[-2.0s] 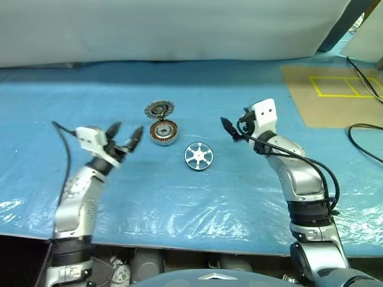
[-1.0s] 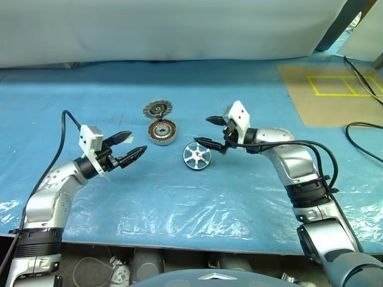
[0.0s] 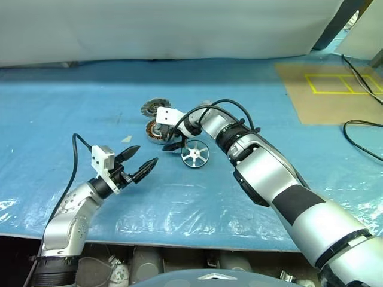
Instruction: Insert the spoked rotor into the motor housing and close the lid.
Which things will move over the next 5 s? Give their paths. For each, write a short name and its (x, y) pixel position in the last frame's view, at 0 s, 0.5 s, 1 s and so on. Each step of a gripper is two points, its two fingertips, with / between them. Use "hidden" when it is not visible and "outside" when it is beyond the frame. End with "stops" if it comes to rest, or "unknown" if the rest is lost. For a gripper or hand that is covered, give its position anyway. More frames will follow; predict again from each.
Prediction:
motor housing with copper coils: (160, 131) (160, 131) (160, 131) (160, 134) (159, 144) (158, 154) (161, 156) (162, 157) stops
round grey motor lid: (156, 108) (155, 109) (154, 110) (154, 112) (153, 120) (153, 129) (155, 134) (153, 136) (157, 134) stops
left gripper: (141, 146)/(158, 158) (142, 147)/(160, 159) (144, 148)/(163, 160) (145, 149)/(165, 160) (145, 150)/(164, 161) (145, 151)/(164, 162) (150, 148)/(166, 165) (153, 143)/(166, 166) (90, 153)/(109, 163) (108, 142)/(125, 155) (113, 139)/(132, 151)
right gripper: (162, 149)/(158, 127) (160, 148)/(157, 127) (157, 146)/(155, 127) (156, 147)/(154, 129) (159, 156)/(150, 138) (161, 166)/(147, 148) (161, 166)/(146, 146) (157, 165)/(141, 143) (227, 151)/(239, 135) (206, 133)/(220, 126) (202, 120)/(217, 111)

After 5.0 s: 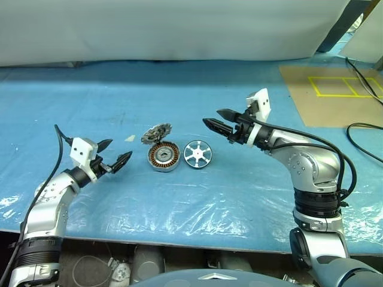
small black ring: hidden (121, 157) (121, 157) (121, 157) (128, 161) (147, 163) (167, 155) stops
left gripper: (113, 139)/(132, 151) (114, 152)/(133, 160) (119, 146)/(138, 155) (120, 151)/(129, 155) (126, 158)/(132, 161) (146, 160)/(150, 165) (166, 150)/(170, 156) stops
right gripper: (202, 120)/(217, 111) (204, 124)/(219, 116) (206, 127)/(221, 120) (206, 127)/(222, 120) (205, 128)/(221, 121) (206, 127)/(221, 119) (208, 130)/(223, 123) (211, 132)/(226, 125) (211, 135)/(227, 128) stops

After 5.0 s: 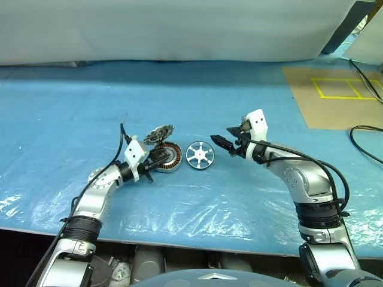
left gripper: (166, 149)/(171, 155) (164, 146)/(171, 156) (162, 142)/(168, 155) (163, 144)/(171, 155) (167, 152)/(175, 162) (164, 151)/(172, 162) (164, 146)/(172, 157) (167, 143)/(174, 155) (164, 145)/(172, 157) (161, 143)/(168, 156) (161, 141)/(167, 155)
right gripper: (210, 136)/(226, 129) (208, 137)/(223, 129) (206, 137)/(221, 129) (207, 138)/(223, 131) (209, 142)/(224, 134) (208, 143)/(223, 135) (207, 145)/(222, 137) (206, 148)/(220, 139) (206, 148)/(220, 139) (205, 149)/(219, 140) (205, 151)/(219, 141)

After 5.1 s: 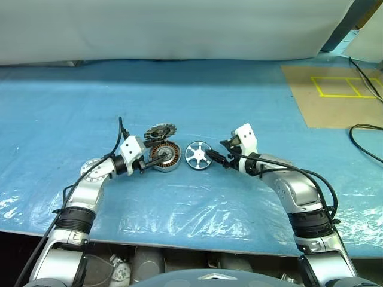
right gripper: (205, 151)/(220, 142) (204, 151)/(219, 142) (204, 152)/(218, 143) (203, 152)/(218, 143) (203, 152)/(217, 144) (202, 153)/(217, 144) (202, 153)/(216, 144) (203, 149)/(217, 142) (206, 138)/(221, 132) (202, 142)/(218, 137) (202, 143)/(217, 138)

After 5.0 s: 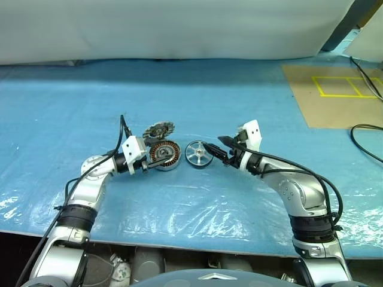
left gripper: (165, 140)/(172, 157) (149, 139)/(156, 155) (138, 154)/(148, 166) (143, 153)/(152, 166) (145, 153)/(155, 166) (147, 151)/(156, 164) (148, 149)/(157, 163) stops
right gripper: (202, 143)/(217, 138) (184, 143)/(196, 129) (160, 154)/(165, 136) (157, 153)/(160, 141) (155, 150)/(157, 142) (162, 149)/(163, 142) (159, 151)/(158, 144) (156, 153)/(155, 147) (158, 153)/(157, 147) (163, 154)/(162, 148) (167, 155)/(166, 148)

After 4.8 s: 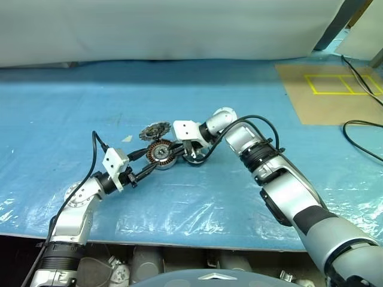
spoked rotor: (194, 152) (194, 152) (194, 152) (194, 152) (194, 152) (194, 152) (194, 152) (194, 152) (195, 150) (189, 148) (179, 145)
right gripper: (169, 156)/(168, 148) (164, 154)/(163, 149) (159, 152)/(159, 149) (160, 153)/(160, 149) (156, 153)/(156, 149) (159, 152)/(159, 149) (188, 149)/(184, 138) (198, 154)/(189, 140) (201, 155)/(188, 140) (196, 153)/(183, 139) (186, 150)/(175, 136)

